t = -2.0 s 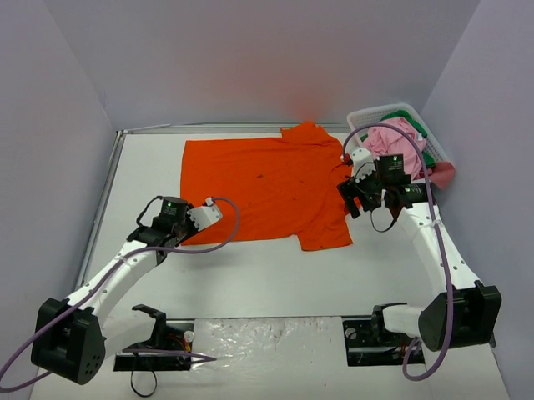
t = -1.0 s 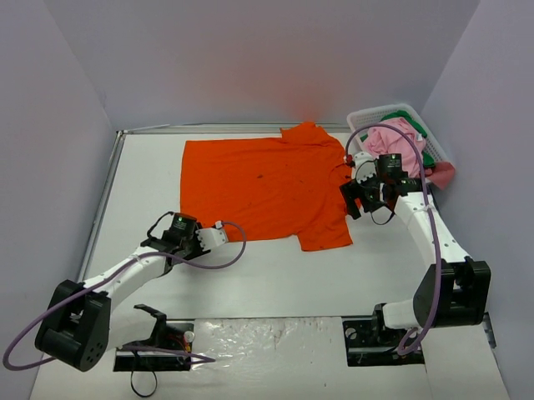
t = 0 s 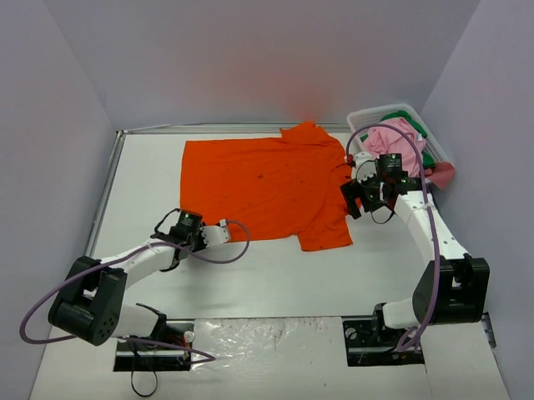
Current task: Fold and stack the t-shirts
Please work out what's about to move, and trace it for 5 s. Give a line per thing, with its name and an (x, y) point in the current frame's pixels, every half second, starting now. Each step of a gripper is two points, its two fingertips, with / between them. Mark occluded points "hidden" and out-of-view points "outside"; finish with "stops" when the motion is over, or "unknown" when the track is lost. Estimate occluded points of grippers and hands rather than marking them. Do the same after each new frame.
robot's left gripper: (183, 235)/(185, 242) (184, 240)/(185, 242) (176, 217)/(178, 218) (168, 220)/(170, 221) (164, 220)/(166, 222) (165, 221)/(167, 222) stops
robot's right gripper: (349, 211)/(370, 200) (349, 212)/(370, 200) (338, 232)/(352, 215) (346, 240)/(350, 221) (339, 244)/(339, 233) (327, 256)/(325, 245) (326, 259)/(324, 249) (324, 251)/(323, 249) (325, 250)/(325, 243) stops

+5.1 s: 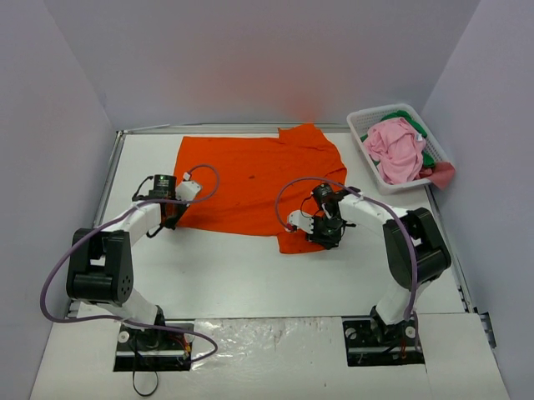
robot's left gripper: (168, 221)/(170, 222) (170, 221)/(171, 222) (169, 225)/(171, 227) (167, 236)/(168, 238) (166, 237)/(167, 239) (163, 224)/(165, 226) (163, 207)/(165, 209) (167, 198)/(171, 203) (160, 197)/(171, 210) (155, 200)/(168, 215) (153, 201)/(168, 216)
robot's right gripper: (326, 248)/(326, 244) (327, 246)/(327, 244) (329, 246)/(330, 244) (335, 251)/(336, 249) (334, 237)/(335, 235) (331, 207)/(331, 205) (324, 181)/(324, 179) (318, 174)/(318, 172) (315, 170)/(316, 169) (313, 173)/(315, 169) (315, 174)/(320, 166)

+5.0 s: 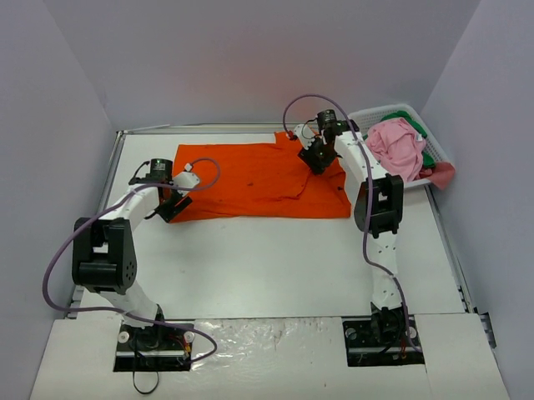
robot's left gripper: (153, 201)/(168, 216) (154, 205)/(169, 219) (155, 207)/(170, 221) (156, 208)/(171, 222) (156, 208)/(171, 222) (156, 210)/(171, 223) (156, 212)/(172, 226) (160, 220)/(174, 234) (167, 217)/(174, 226) (171, 220)/(173, 222) (171, 222)/(172, 224)
robot's right gripper: (315, 174)/(320, 166) (315, 182)/(315, 181) (301, 193)/(302, 191) (302, 203)/(303, 201) (299, 204)/(300, 203) (289, 185)/(290, 183) (291, 190)/(292, 189) (312, 190)/(315, 185) (325, 201)/(329, 196) (334, 208)/(339, 203) (347, 218)/(352, 214)

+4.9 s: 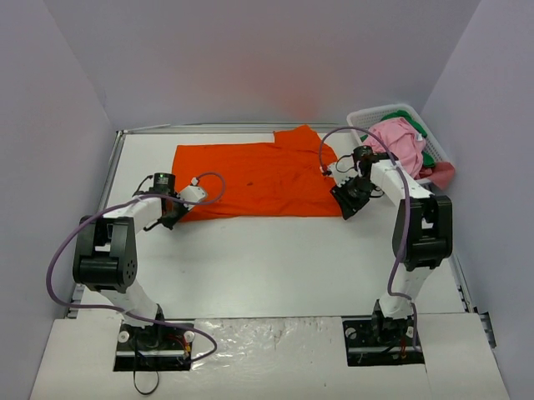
orange t-shirt: (261, 177) (260, 178) (260, 178) (260, 180) (259, 181) (258, 184) (258, 190) (259, 199) (259, 211) (259, 216) (259, 217)
robot's left gripper: (171, 221)/(172, 223) (171, 222)/(172, 224) (170, 222)/(172, 224) (171, 222)/(172, 224) (170, 223)/(172, 224) (159, 222)/(161, 224) (156, 228)/(158, 230) (155, 234)/(157, 236) (153, 246)/(156, 251) (149, 239)/(153, 247) (160, 181)/(167, 184)
robot's right gripper: (345, 218)/(349, 214) (345, 222)/(349, 218) (344, 216)/(349, 212) (343, 216)/(348, 212) (344, 216)/(345, 215) (353, 213)/(354, 212) (353, 215)/(354, 214) (357, 226)/(358, 225) (361, 243)/(365, 238) (364, 230)/(371, 221) (338, 183)/(344, 177)

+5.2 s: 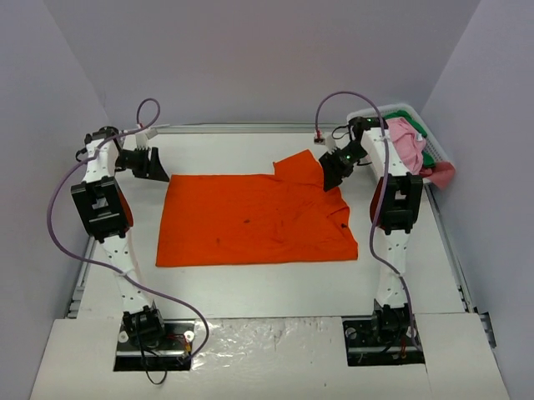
robot's left gripper: (164, 180)/(170, 181) (163, 178)/(171, 176) (168, 179)/(176, 178) (170, 178)/(177, 179) (172, 179)/(176, 179) (175, 179)/(177, 180) (174, 181)/(176, 182) stops
robot's right gripper: (325, 190)/(330, 184) (321, 193)/(327, 186) (321, 194)/(327, 187) (322, 198)/(328, 191) (322, 201)/(328, 193) (322, 200)/(328, 193) (315, 156)/(327, 149) (309, 159)/(322, 156) (305, 158)/(316, 156) (301, 158)/(308, 156) (304, 157)/(306, 156)

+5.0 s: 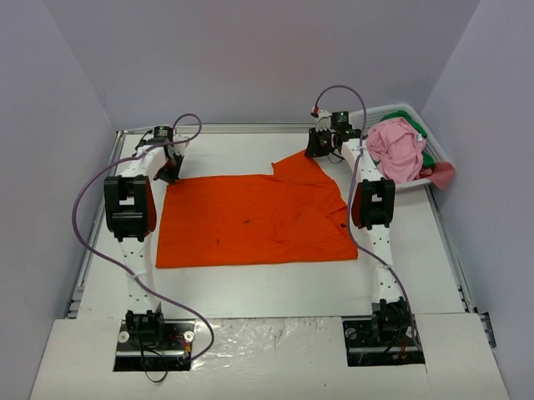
orange t-shirt: (259, 217) (259, 217) (259, 217) (257, 214) (257, 216) (255, 221) (255, 225) (255, 229) (255, 230) stops
robot's left gripper: (171, 184)/(173, 184) (172, 179)/(174, 180) (172, 179)/(174, 179) (162, 178)/(165, 178) (163, 186)/(165, 186) (159, 187)/(161, 187) (158, 194)/(160, 195) (159, 202)/(161, 202) (157, 202)/(159, 203) (157, 212)/(160, 212) (158, 220)/(160, 221)
robot's right gripper: (304, 157)/(306, 156) (307, 156)/(308, 155) (314, 152)/(315, 152) (321, 149)/(323, 149) (327, 154)/(329, 154) (329, 174)/(330, 174) (331, 185)/(333, 185) (331, 194)/(333, 193) (332, 199)/(334, 198) (333, 207)/(334, 207) (331, 218)/(332, 218)

